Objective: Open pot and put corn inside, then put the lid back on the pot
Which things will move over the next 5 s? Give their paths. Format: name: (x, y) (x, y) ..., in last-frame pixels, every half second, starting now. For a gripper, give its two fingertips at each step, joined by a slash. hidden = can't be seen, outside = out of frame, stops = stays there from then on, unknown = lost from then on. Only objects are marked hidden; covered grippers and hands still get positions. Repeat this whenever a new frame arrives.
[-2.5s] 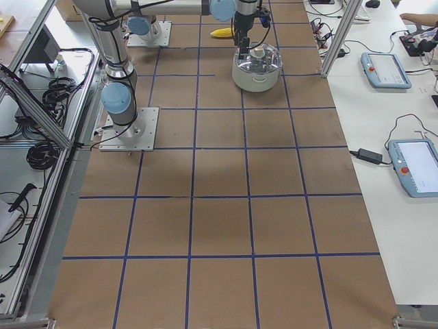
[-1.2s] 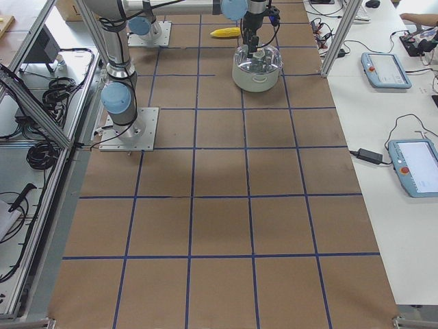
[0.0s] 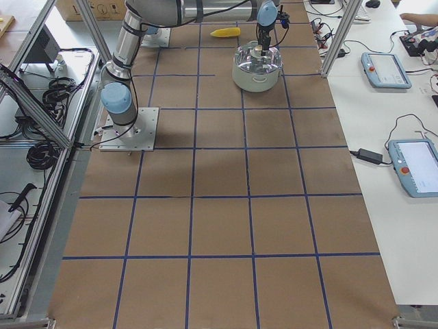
glass pot lid: (258, 58) (258, 58) (258, 58) (260, 54) (266, 55) (272, 66) (274, 85) (276, 101) (276, 102) (276, 102) (276, 97)
yellow corn cob: (226, 32) (226, 32) (226, 32) (226, 32) (225, 29) (228, 28) (236, 28) (243, 29) (249, 49) (253, 62) (254, 65)
right gripper: (264, 56)/(263, 50) (262, 56)/(261, 50) (260, 55)/(259, 51) (261, 51)/(260, 47) (268, 52)/(267, 48) (274, 63)/(273, 59) (277, 82)/(276, 77) (280, 100)/(279, 95) (280, 101)/(279, 95) (280, 101)/(279, 95) (279, 96)/(278, 90)
left gripper: outside outside (229, 28)/(229, 24) (234, 34)/(234, 29) (236, 31)/(235, 26) (239, 29)/(239, 24) (247, 30)/(247, 25) (254, 32)/(254, 27) (261, 52)/(261, 48) (267, 65)/(267, 60) (268, 66)/(268, 61)

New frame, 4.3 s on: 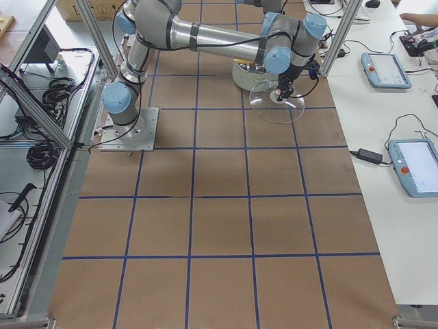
glass pot lid: (276, 102) (276, 101) (274, 89) (272, 76) (269, 62) (264, 54) (261, 53) (260, 55) stops
yellow corn cob: (252, 60) (254, 65) (256, 66) (257, 67) stops
right gripper: (280, 101)/(279, 95) (280, 100)/(279, 95) (277, 87)/(276, 82) (274, 73)/(273, 68) (271, 59)/(271, 54) (266, 51)/(265, 46) (263, 51)/(262, 46) (261, 52)/(260, 48) stops

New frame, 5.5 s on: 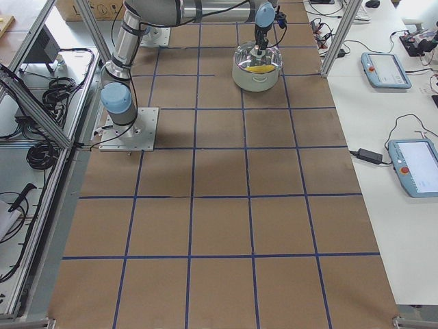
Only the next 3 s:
right gripper: (259, 55)/(259, 50) (264, 54)/(263, 49) (267, 54)/(266, 49) (252, 56)/(252, 51) (239, 58)/(240, 53) (241, 57)/(243, 51) (243, 55)/(245, 50)

